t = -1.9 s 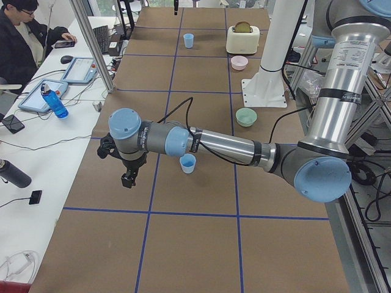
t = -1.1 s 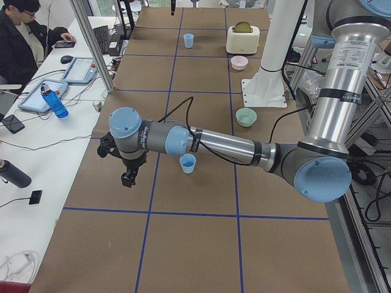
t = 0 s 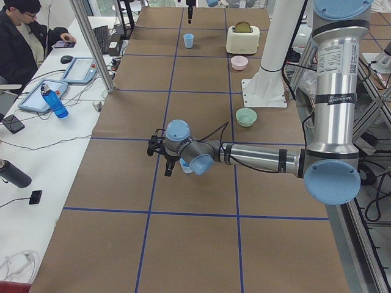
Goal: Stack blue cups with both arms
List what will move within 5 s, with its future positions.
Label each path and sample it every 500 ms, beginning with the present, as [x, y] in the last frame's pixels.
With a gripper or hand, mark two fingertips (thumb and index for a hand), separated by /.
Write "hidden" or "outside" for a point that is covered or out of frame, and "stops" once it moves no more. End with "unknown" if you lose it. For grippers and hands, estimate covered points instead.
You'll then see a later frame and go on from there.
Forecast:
light blue cup: [188, 164] [188, 164] [188, 164] [188, 164] [188, 161] [187, 138] [187, 116] [186, 95] [187, 91] [187, 88] [187, 86]
robot's left gripper: [168, 173]/[172, 156] [177, 173]/[181, 157] [183, 175]/[187, 159] [184, 175]/[188, 161] [185, 170]/[186, 166] [186, 156]/[186, 156] [184, 121]/[184, 121] [187, 98]/[187, 98] [187, 92]/[187, 91] stops
robot's right gripper: [190, 22]/[190, 17] [191, 23]/[191, 18] [190, 23]/[190, 18] [190, 23]/[190, 18] [190, 23]/[190, 18] [190, 23]/[190, 18] [184, 27]/[185, 22] [183, 31]/[184, 26] [186, 31]/[187, 26] [187, 34]/[188, 28] [188, 35]/[189, 30]

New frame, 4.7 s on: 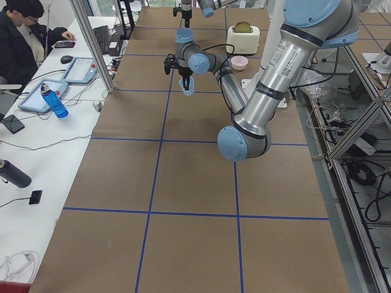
robot's left gripper: [187, 90]/[187, 90] [187, 90]/[187, 89] [187, 90]/[187, 89] [187, 90]/[187, 89] [186, 88]/[186, 88] [188, 86]/[188, 86] [189, 86]/[189, 86] [190, 88]/[190, 88] [191, 89]/[191, 88] [191, 90]/[191, 86] [186, 92]/[187, 80]
robot's right gripper: [188, 35]/[188, 29] [189, 35]/[189, 30] [189, 36]/[190, 31] [189, 36]/[189, 34] [187, 34]/[187, 34] [177, 29]/[177, 29] [172, 27]/[172, 27] [172, 28]/[172, 27] [172, 28]/[172, 28] [171, 28]/[172, 28] [175, 33]/[175, 33]

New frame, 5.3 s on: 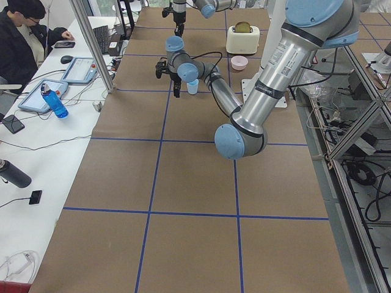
light blue cup: hidden [185, 57] [185, 64] [186, 71] [188, 73] [190, 74] [191, 74] [191, 74] [191, 77] [192, 83] [192, 84]
person's left hand: [67, 38]/[73, 40] [67, 38]/[73, 40] [60, 36]/[65, 35] [53, 33]/[57, 29] [58, 36]/[63, 35] [62, 39]/[69, 41] stops
robot's left gripper: [178, 97]/[180, 85] [163, 115]/[168, 101] [157, 128]/[164, 114] [157, 131]/[165, 116] [157, 131]/[165, 117] [158, 131]/[165, 117] [158, 132]/[165, 117] [158, 132]/[165, 117] [158, 131]/[165, 117] [158, 132]/[165, 117] [158, 135]/[165, 120]
robot's right gripper: [180, 42]/[180, 42] [187, 52]/[188, 52] [188, 60]/[188, 60] [188, 66]/[188, 66] [190, 68]/[190, 68] [192, 69]/[192, 69] [193, 70]/[193, 69] [193, 69]/[193, 69] [192, 69]/[194, 67] [191, 68]/[194, 61] [172, 38]/[175, 32]

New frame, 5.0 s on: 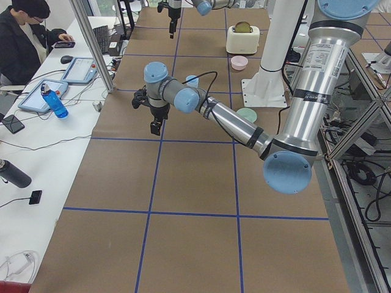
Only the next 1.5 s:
robot's left gripper: [158, 134]/[165, 120] [151, 149]/[160, 133] [146, 168]/[156, 150] [145, 179]/[155, 160]
robot's right gripper: [173, 39]/[175, 33] [171, 18]/[171, 12] [175, 9]/[175, 3] [176, 8]/[176, 2]

